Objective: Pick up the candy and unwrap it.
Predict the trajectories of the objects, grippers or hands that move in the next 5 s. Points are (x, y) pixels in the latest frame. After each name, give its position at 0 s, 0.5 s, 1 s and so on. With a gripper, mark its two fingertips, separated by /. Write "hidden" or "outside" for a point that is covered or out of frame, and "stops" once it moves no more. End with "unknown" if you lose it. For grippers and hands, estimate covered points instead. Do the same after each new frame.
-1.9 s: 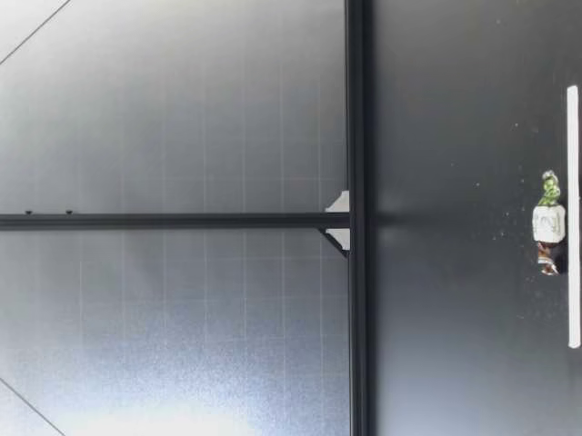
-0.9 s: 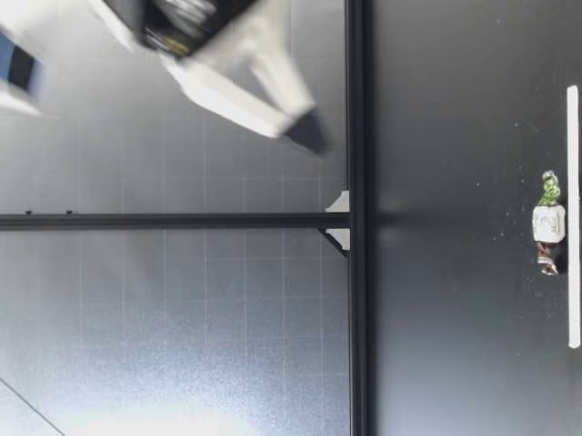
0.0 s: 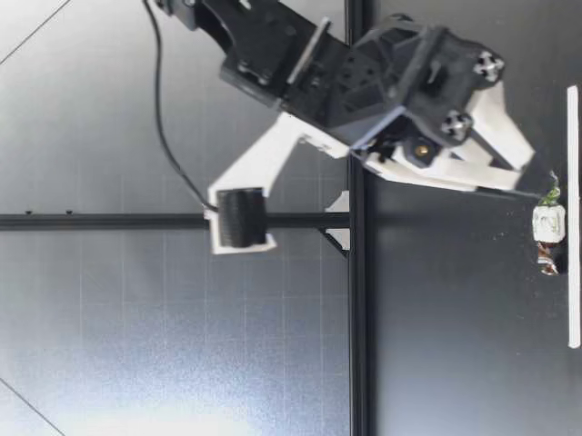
foil-wrapped candy: (548, 223) (548, 223) (539, 230) (355, 245) (263, 263) (221, 273) (216, 277) (195, 275) (180, 268) (190, 268) (195, 267)
robot's left gripper: outside outside outside outside (182, 386)/(203, 419) (188, 345)/(209, 371) (194, 337)/(200, 345) (192, 358)/(192, 358) (179, 343)/(179, 343) (178, 338)/(178, 338) (180, 345)/(180, 345)
robot's right gripper: (511, 186)/(469, 186) (537, 189)/(496, 185) (511, 187)/(511, 187) (330, 195)/(330, 195) (229, 207)/(229, 207) (206, 217)/(206, 217) (203, 218)/(203, 218) (195, 201)/(195, 201) (167, 204)/(167, 204) (174, 198)/(174, 198) (166, 206)/(166, 206)

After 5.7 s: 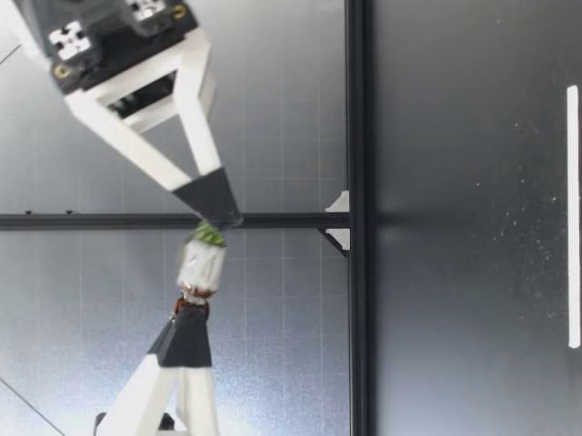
foil-wrapped candy: (202, 266) (204, 271) (203, 272) (205, 273) (210, 277) (221, 275) (232, 272) (233, 265) (228, 255) (232, 248) (308, 251)
robot's left gripper: (180, 342)/(180, 342) (178, 349)/(178, 349) (178, 350)/(178, 350) (178, 350)/(178, 350) (182, 353)/(182, 353) (186, 344)/(214, 371) (218, 302)/(221, 315) (230, 289)/(232, 293) (262, 289)/(268, 286) (254, 301)/(259, 302) (220, 325)/(220, 326)
robot's right gripper: (184, 205)/(199, 207) (56, 218)/(116, 216) (103, 250)/(159, 240) (145, 250)/(170, 244) (160, 249)/(160, 249) (147, 262)/(147, 262) (155, 262)/(155, 262) (171, 253)/(171, 253) (158, 232)/(158, 232) (175, 226)/(175, 226) (192, 214)/(193, 214)

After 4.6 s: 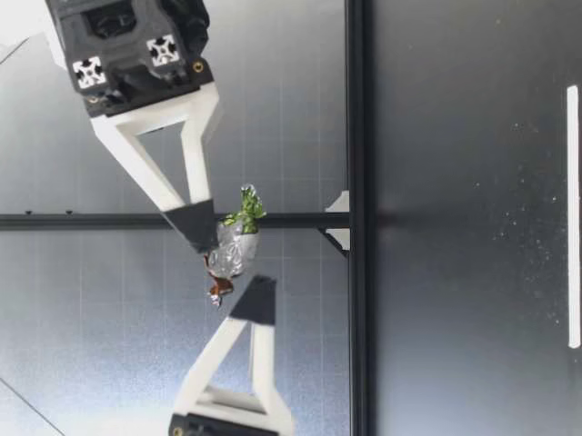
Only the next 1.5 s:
foil-wrapped candy: (234, 247) (327, 252) (420, 258) (476, 261)
robot's left gripper: (249, 306)/(252, 307) (213, 329)/(214, 330) (201, 329)/(202, 331) (201, 329)/(201, 331)
robot's right gripper: (176, 225)/(176, 225) (192, 209)/(196, 208) (192, 190)/(201, 190) (133, 148)/(152, 156)

